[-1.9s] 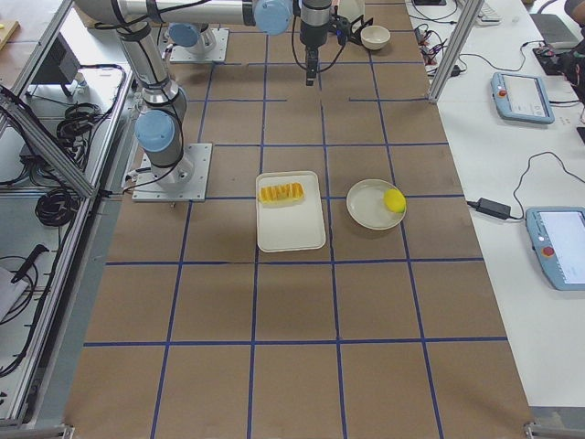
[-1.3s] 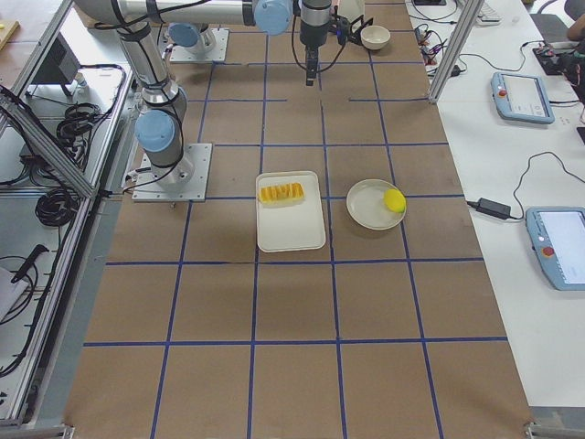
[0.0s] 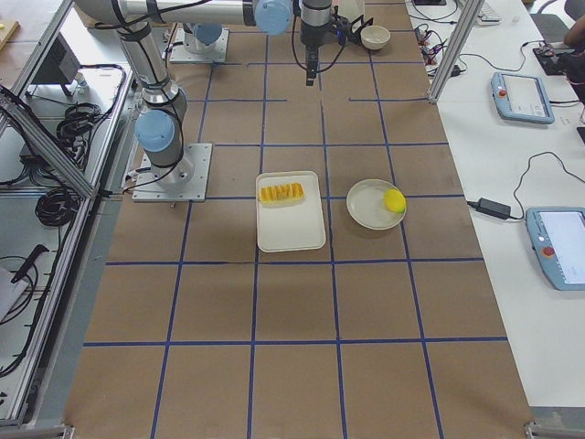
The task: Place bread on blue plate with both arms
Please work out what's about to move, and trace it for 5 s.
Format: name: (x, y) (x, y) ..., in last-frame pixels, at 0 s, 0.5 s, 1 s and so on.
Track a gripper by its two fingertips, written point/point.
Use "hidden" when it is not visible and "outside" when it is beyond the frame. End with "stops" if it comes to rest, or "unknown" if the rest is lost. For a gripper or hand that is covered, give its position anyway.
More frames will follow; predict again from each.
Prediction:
ridged yellow bread: (281, 192) (281, 192) (281, 192) (281, 192) (281, 192) (281, 192) (281, 192) (279, 180) (276, 160) (278, 124) (282, 86)
robot's left gripper: outside outside outside outside outside outside outside/(321, 0) outside outside outside outside
robot's right gripper: (309, 67)/(310, 85) (311, 75)/(313, 94) (303, 134)/(313, 151) (288, 167)/(295, 186) (285, 181)/(289, 201) (280, 183)/(283, 203) (278, 189)/(280, 201) (280, 189)/(281, 192) (275, 165)/(275, 168) (276, 126)/(276, 129) (280, 88)/(281, 90)

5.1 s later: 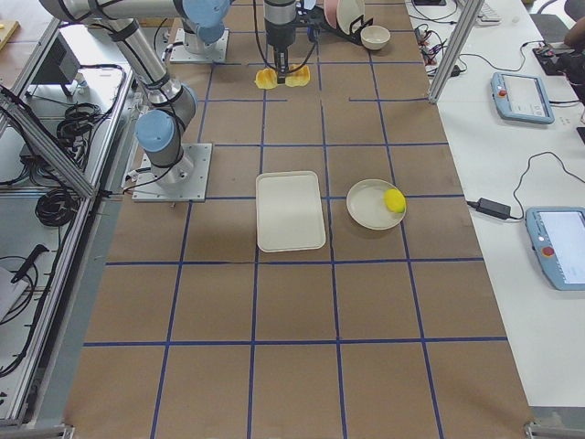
ridged yellow bread: (282, 78) (287, 71) (292, 65) (297, 68) (302, 75) (308, 81) (315, 85) (323, 90) (323, 92) (324, 99) (324, 102)
blue plate: (308, 3) (311, 26) (314, 50) (317, 68) (319, 82) (321, 93) (323, 95) stops
robot's left gripper: outside (308, 8)/(308, 8) (318, 40)/(318, 40) (323, 60)/(322, 61) (325, 70)/(325, 70) (329, 73)/(329, 74) (332, 47)/(333, 50) (319, 1)/(321, 10) outside outside outside
robot's right gripper: (282, 81)/(282, 83) (289, 64)/(290, 67) (290, 65)/(291, 67) (293, 71)/(293, 73) (296, 79)/(297, 81) (305, 84)/(305, 86) (312, 83)/(313, 86) (321, 91)/(321, 93) (320, 93)/(320, 95) (318, 87)/(321, 101) (320, 84)/(324, 101)

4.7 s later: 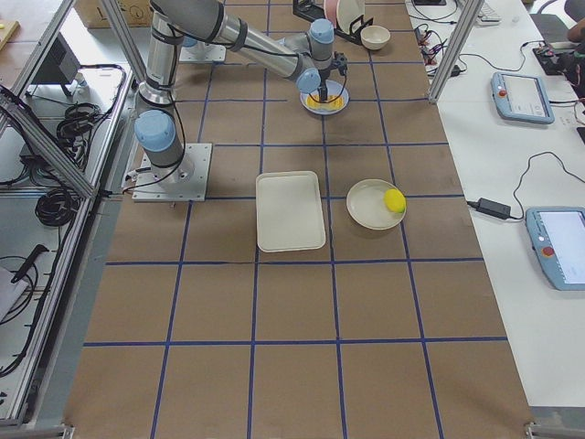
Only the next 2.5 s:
robot's right gripper: (318, 84)/(322, 101) (324, 82)/(329, 99) (342, 74)/(347, 91) (341, 62)/(343, 81) (307, 49)/(308, 68) (296, 47)/(296, 65)

